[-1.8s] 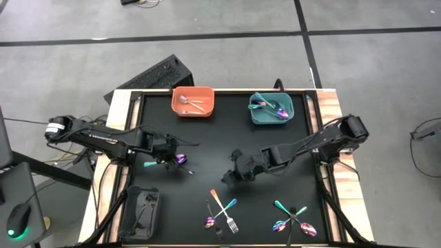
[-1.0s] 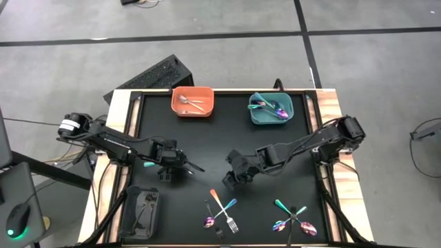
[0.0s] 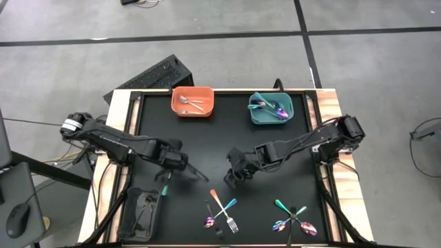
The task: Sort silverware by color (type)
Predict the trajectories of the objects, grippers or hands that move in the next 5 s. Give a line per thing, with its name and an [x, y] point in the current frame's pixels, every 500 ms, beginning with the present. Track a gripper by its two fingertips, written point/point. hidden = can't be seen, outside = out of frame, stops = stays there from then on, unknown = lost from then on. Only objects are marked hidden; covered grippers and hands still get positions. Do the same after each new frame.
iridescent spoon: [171, 172] [171, 172] [171, 172] [171, 172] [171, 172] [171, 172] [171, 172] [171, 172] [169, 170] [168, 169] [185, 148]
black utensil: [172, 165] [160, 172] [149, 189] [145, 205] [147, 209] stops
robot's left gripper: [175, 166]/[175, 166] [158, 181]/[158, 181] [148, 193]/[148, 193] [144, 209]/[145, 210] [144, 207]/[144, 208] [154, 179]/[154, 180] [174, 162]/[177, 166] [170, 165]/[174, 169] [168, 166]/[172, 170] [171, 165]/[171, 165] [190, 146]/[190, 147]
robot's right gripper: [225, 178]/[228, 173] [223, 175]/[227, 170] [217, 163]/[221, 159] [216, 163]/[220, 160] [216, 166]/[220, 162] [217, 159]/[221, 156] [233, 149]/[237, 145] [236, 142]/[241, 138] [237, 135]/[241, 132] [236, 131]/[241, 128] [223, 136]/[228, 134]

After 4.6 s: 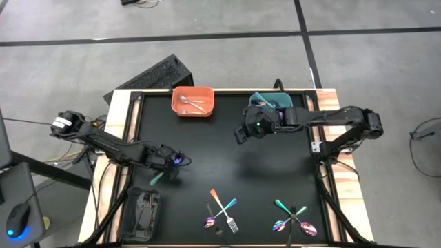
iridescent spoon: [167, 169] [189, 143] [195, 134] [205, 129] [241, 110] [265, 101] [270, 105] [271, 110] stops
robot's left gripper: [172, 165]/[172, 165] [192, 142]/[192, 142] [199, 134]/[199, 134] [200, 132]/[200, 132] [194, 127]/[197, 131] [188, 120]/[191, 124] [189, 115]/[192, 119] [188, 116]/[192, 120] [191, 123]/[194, 128] [194, 140]/[196, 145] [194, 161]/[195, 167]
robot's right gripper: [234, 130]/[239, 128] [219, 137]/[223, 135] [205, 126]/[211, 124] [210, 124]/[210, 123] [251, 101]/[251, 101] [297, 91]/[298, 91] [290, 96]/[291, 95] [275, 101]/[284, 95] [268, 112]/[277, 108] [248, 157]/[258, 152] [228, 197]/[236, 192]

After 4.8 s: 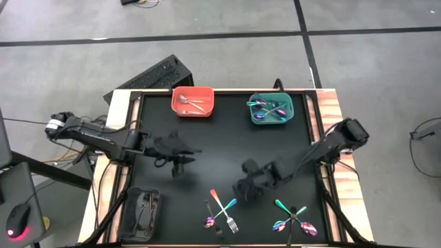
silver fork: [225, 211] [225, 211] [225, 211] [225, 211] [225, 212] [225, 212] [224, 215] [224, 188] [221, 152] [209, 104] [201, 92]
robot's left gripper: [194, 154]/[195, 159] [192, 166]/[193, 172] [191, 167]/[193, 173] [191, 166]/[192, 172] [192, 161]/[193, 167] [190, 162]/[192, 168] [191, 156]/[193, 161] [192, 154]/[195, 159] [193, 146]/[196, 151] [185, 126]/[188, 130] [182, 118]/[187, 121]
robot's right gripper: [237, 186]/[245, 181] [224, 216]/[231, 210] [228, 221]/[234, 214] [227, 222]/[230, 218] [230, 214]/[231, 213] [226, 220]/[231, 216] [222, 219]/[227, 216] [231, 205]/[232, 205] [226, 157]/[226, 157] [210, 107]/[210, 107] [200, 94]/[200, 93]

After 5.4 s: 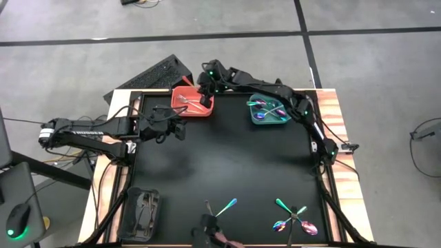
silver fork: [196, 90] [194, 101] stops
black fork: [291, 226] [291, 226] [291, 226] [291, 226] [291, 226] [291, 226] [291, 226] [289, 225] [282, 212] [258, 175] [226, 139]
robot's left gripper: [182, 119]/[187, 121] [183, 122]/[187, 124] [184, 128]/[188, 131] [187, 138]/[190, 142] [190, 150]/[192, 155] [195, 149]/[197, 154] [197, 143]/[199, 148] [199, 144]/[201, 149] [199, 145]/[201, 150] [201, 145]/[203, 150] [208, 143]/[210, 150]
robot's right gripper: [198, 92]/[198, 91] [204, 101]/[207, 94] [220, 102]/[225, 96] [225, 132]/[231, 125] [244, 171]/[252, 164] [275, 196]/[284, 193] [291, 224]/[299, 222] [288, 231]/[295, 229] [289, 221]/[289, 221] [258, 171]/[259, 171] [220, 140]/[220, 140]

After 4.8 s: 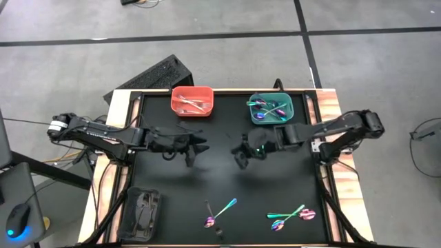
black fork: [234, 147] [216, 126] [209, 125] [201, 133] [173, 155] [136, 200] [140, 214] [143, 216] stops
robot's left gripper: [207, 141]/[209, 147] [209, 138]/[211, 145] [209, 126]/[212, 133] [211, 131]/[211, 131] [175, 158]/[175, 158] [153, 202]/[153, 202] [140, 214]/[140, 214] [142, 214]/[142, 215] [146, 207]/[150, 213] [169, 170]/[172, 178] [188, 163]/[189, 171]
robot's right gripper: [232, 152]/[232, 152] [215, 125]/[215, 125] [209, 127]/[209, 127] [208, 125]/[208, 125] [211, 110]/[211, 109] [213, 104]/[214, 102] [213, 104]/[214, 103] [213, 108]/[214, 107] [214, 117]/[215, 116] [240, 162]/[242, 160] [277, 202]/[278, 198]

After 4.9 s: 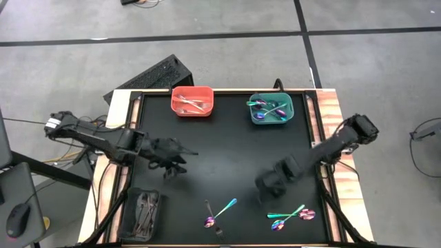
iridescent spoon with pink bowl: [292, 215] [292, 215] [292, 215] [292, 215] [292, 214] [293, 213] [293, 212] [283, 195] [274, 180] stops
iridescent spoon: [287, 218] [287, 218] [287, 218] [287, 218] [287, 218] [286, 217] [285, 217] [274, 206] [265, 197] stops
robot's left gripper: [185, 164]/[186, 172] [200, 160]/[200, 167] [202, 151]/[203, 159] [202, 150]/[203, 158] [201, 151]/[203, 158] [201, 151]/[202, 158] [200, 151]/[202, 158] [201, 151]/[203, 158] [197, 142]/[199, 148] [188, 135]/[191, 141] [186, 135]/[189, 140]
robot's right gripper: [271, 194]/[272, 190] [292, 218]/[293, 214] [296, 222]/[296, 218] [288, 218]/[288, 213] [282, 219]/[283, 215] [285, 220]/[285, 216] [282, 206]/[282, 206] [261, 173]/[261, 173] [262, 159]/[264, 158] [273, 180]/[276, 176] [273, 184]/[275, 180]

